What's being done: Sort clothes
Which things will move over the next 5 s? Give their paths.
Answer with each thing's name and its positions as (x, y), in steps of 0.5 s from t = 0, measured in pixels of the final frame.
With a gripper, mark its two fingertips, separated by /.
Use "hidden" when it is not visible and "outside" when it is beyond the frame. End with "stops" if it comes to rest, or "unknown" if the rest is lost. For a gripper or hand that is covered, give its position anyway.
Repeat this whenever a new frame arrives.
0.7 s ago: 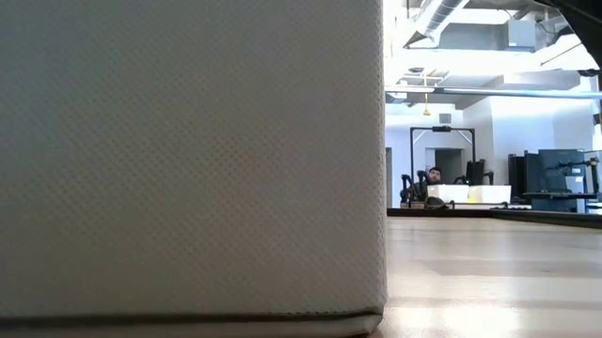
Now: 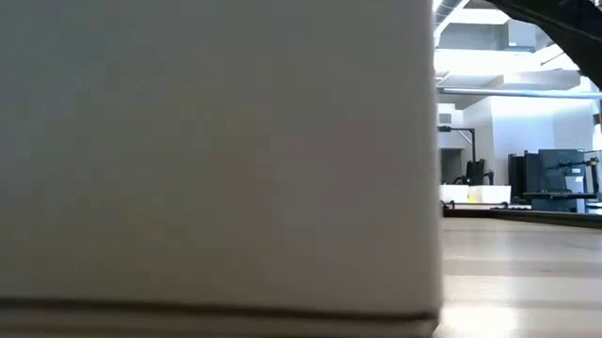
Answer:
white fabric bin: (216, 146) (283, 91) (296, 24) (399, 6) (322, 121) (300, 165) stops
robot's left gripper: (142, 22)/(119, 14) (139, 26)/(116, 19) (139, 26)/(116, 19) (139, 26)/(116, 19) (143, 25)/(122, 20) (144, 24)/(123, 19) outside (118, 18)/(93, 3) outside outside outside
robot's right gripper: (307, 111)/(306, 116) (360, 45)/(360, 45) outside outside (319, 13)/(319, 13) (276, 21)/(275, 39) outside/(312, 21) outside/(397, 2) outside outside outside/(464, 4)

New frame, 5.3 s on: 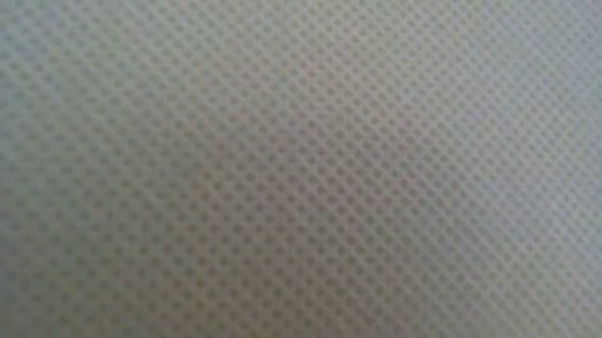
robot's right gripper: (504, 0)/(468, 34) (524, 33)/(480, 64) (524, 65)/(486, 91) (502, 67)/(474, 91) (497, 71)/(471, 93) stops

